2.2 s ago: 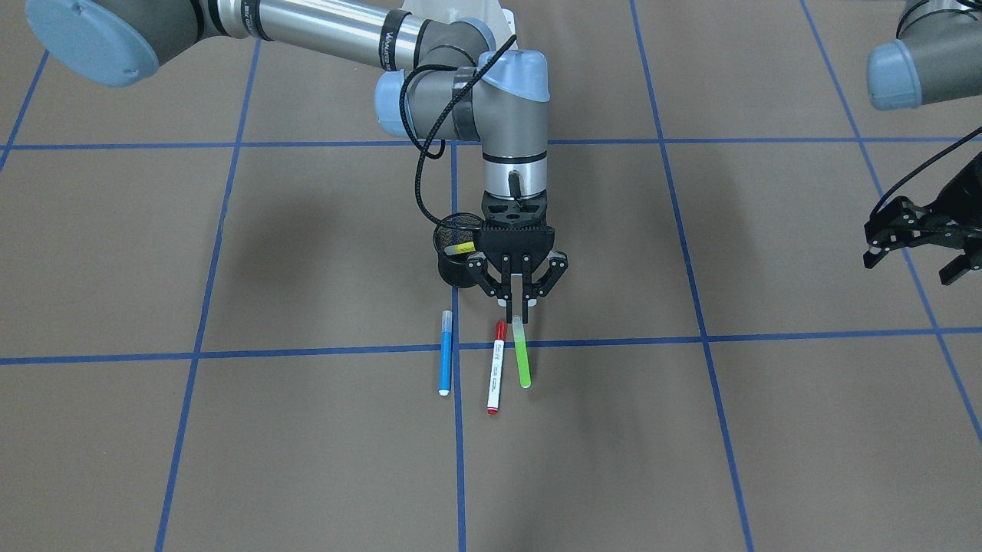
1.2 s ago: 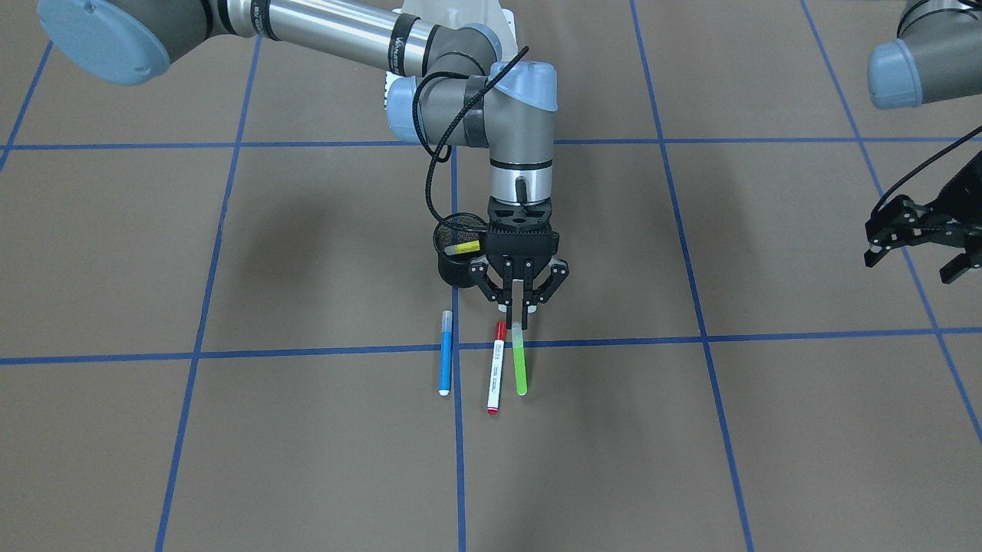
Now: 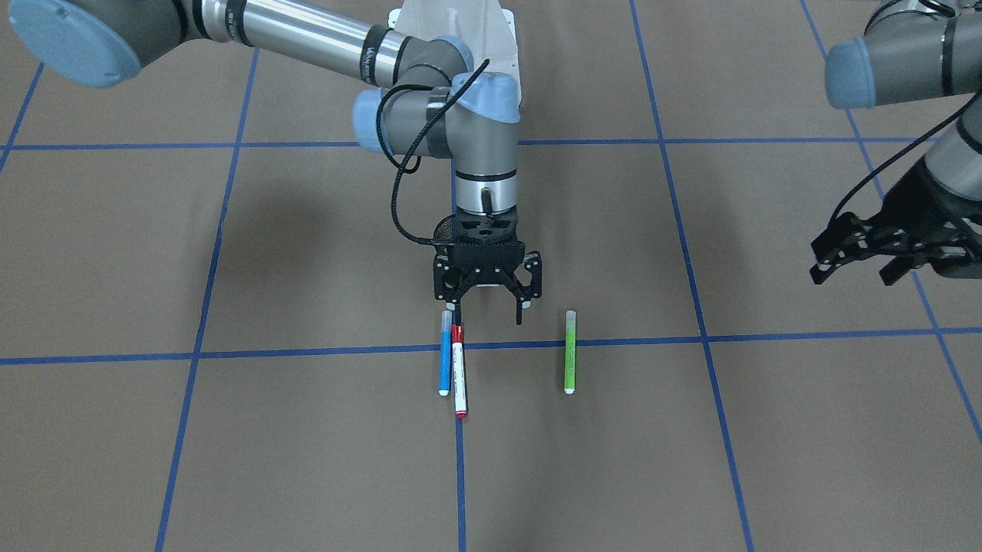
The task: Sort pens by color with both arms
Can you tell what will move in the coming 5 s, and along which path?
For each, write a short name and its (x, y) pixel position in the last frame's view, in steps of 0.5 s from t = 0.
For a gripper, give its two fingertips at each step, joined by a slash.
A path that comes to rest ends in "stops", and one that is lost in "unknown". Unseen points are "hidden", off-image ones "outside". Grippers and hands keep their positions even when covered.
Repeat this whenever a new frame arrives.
robot's left gripper: (878, 281)/(812, 279) (731, 263)/(671, 270) (609, 234)/(552, 244) (542, 224)/(489, 234) (516, 257)/(469, 266) (508, 259)/(471, 266) (501, 248)/(467, 253) (507, 234)/(478, 237) (506, 224)/(478, 227) (500, 229)/(472, 233) (501, 237)/(474, 240)
robot's right gripper: (513, 326)/(461, 327) (438, 327)/(378, 334) (333, 336)/(270, 347) (173, 306)/(103, 323) (116, 287)/(41, 308) (111, 285)/(36, 306) (107, 285)/(32, 306) stops

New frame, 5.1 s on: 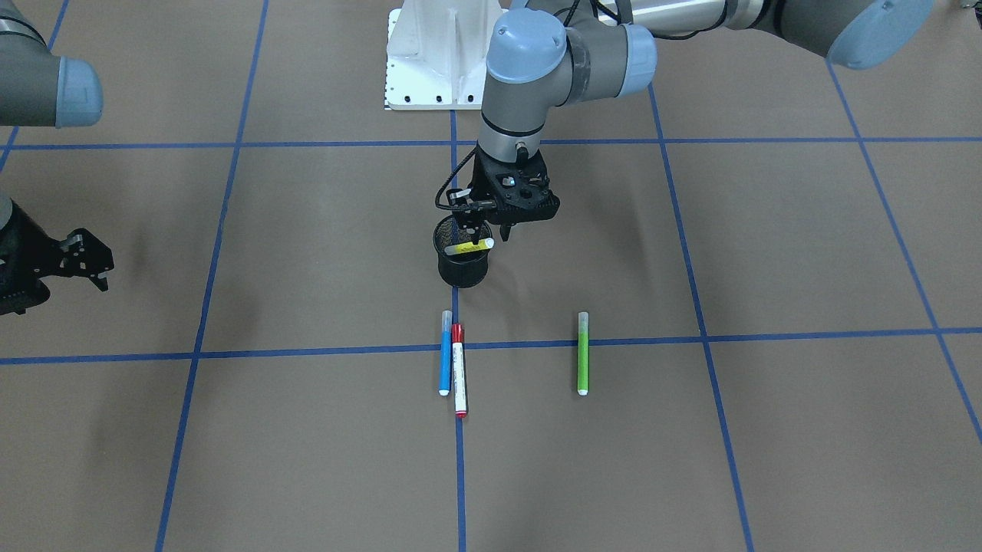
yellow marker: (468, 247) (468, 247) (480, 230) (494, 212) (508, 194) hidden hidden hidden hidden hidden hidden
robot's left gripper: (502, 238)/(475, 241) (501, 244)/(479, 246) (497, 245)/(484, 246) (492, 238)/(480, 239) (523, 192)/(510, 193) (593, 224)/(580, 224) (628, 273)/(615, 273) (658, 322)/(645, 321) (648, 337)/(635, 337) (634, 333)/(622, 333) (631, 332)/(619, 332)

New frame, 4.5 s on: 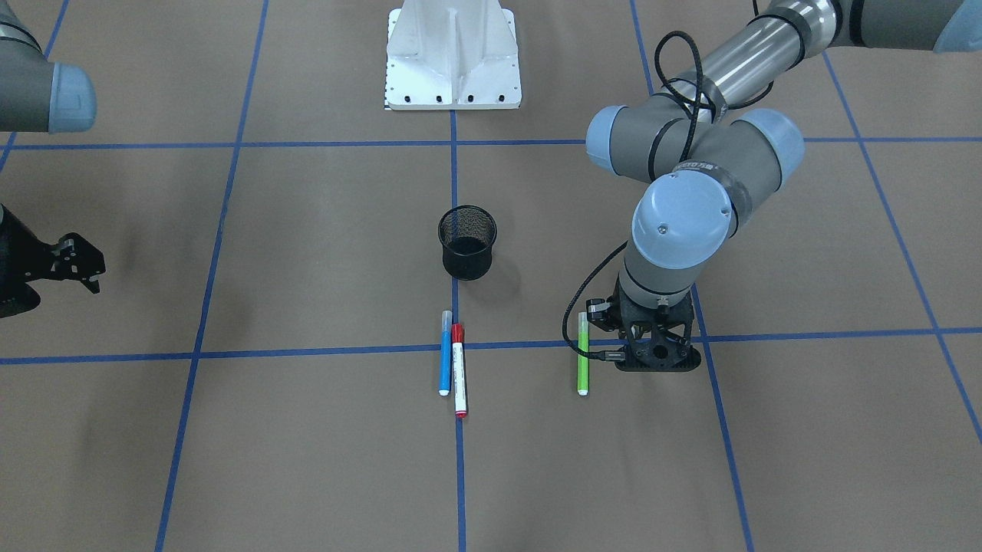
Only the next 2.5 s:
robot's left gripper: (633, 333)/(621, 333) (631, 332)/(619, 332) (636, 332)/(615, 332) (646, 331)/(605, 330) (737, 318)/(671, 316) (965, 322)/(879, 316)
robot's right gripper: (93, 288)/(17, 308) (93, 288)/(17, 308) (93, 289)/(17, 309) (93, 289)/(17, 309) (8, 301)/outside outside

